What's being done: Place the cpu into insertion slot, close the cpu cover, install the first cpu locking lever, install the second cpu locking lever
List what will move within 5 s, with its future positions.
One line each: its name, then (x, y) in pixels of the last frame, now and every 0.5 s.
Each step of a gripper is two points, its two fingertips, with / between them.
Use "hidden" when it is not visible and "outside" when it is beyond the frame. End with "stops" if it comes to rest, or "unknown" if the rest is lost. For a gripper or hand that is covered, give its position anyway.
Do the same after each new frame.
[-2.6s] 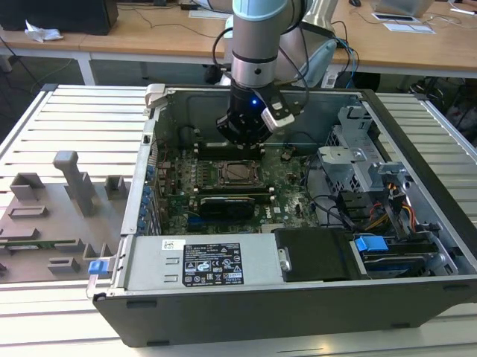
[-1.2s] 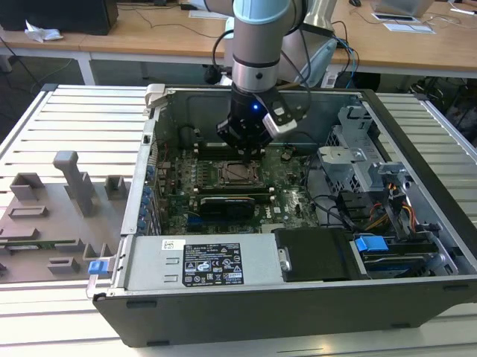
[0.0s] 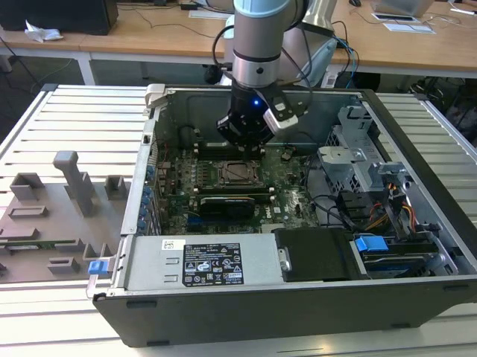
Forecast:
gripper: (247, 160)/(247, 160) (247, 157)/(247, 157) (248, 154)/(247, 154) (248, 148)/(248, 148) (248, 148)/(248, 148) (249, 152)/(248, 152) (249, 155)/(249, 155) (249, 159)/(249, 159) (250, 162)/(249, 162) (250, 164)/(250, 164) (251, 168)/(250, 168)

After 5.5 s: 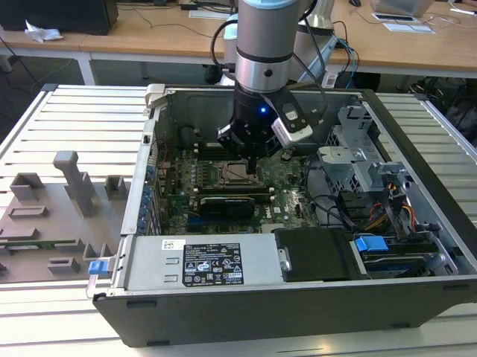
gripper: (251, 173)/(251, 173) (252, 176)/(251, 176) (252, 180)/(252, 180) (252, 182)/(252, 182) (252, 176)/(251, 176) (250, 165)/(250, 166) (249, 161)/(249, 161) stops

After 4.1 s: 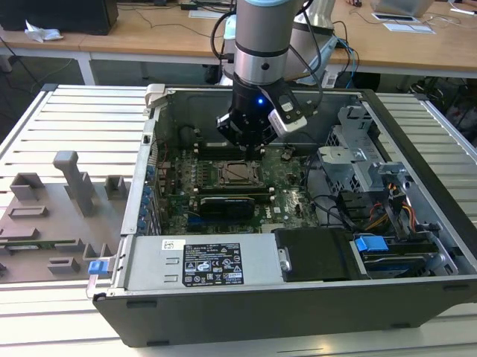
gripper: (249, 159)/(249, 159) (249, 159)/(249, 159) (249, 161)/(249, 161) (248, 165)/(247, 165) (243, 174)/(243, 174) (234, 178)/(234, 178) (227, 185)/(227, 185) (218, 185)/(218, 185) stops

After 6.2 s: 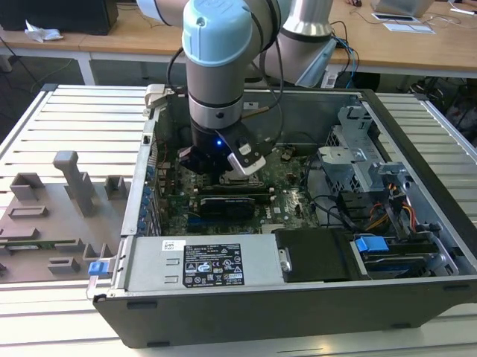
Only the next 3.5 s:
gripper: (216, 183)/(215, 183) (224, 180)/(223, 180) (235, 178)/(235, 178) (247, 178)/(246, 178) (255, 181)/(255, 181) (258, 181)/(258, 181) (259, 173)/(259, 173) (260, 167)/(260, 167)

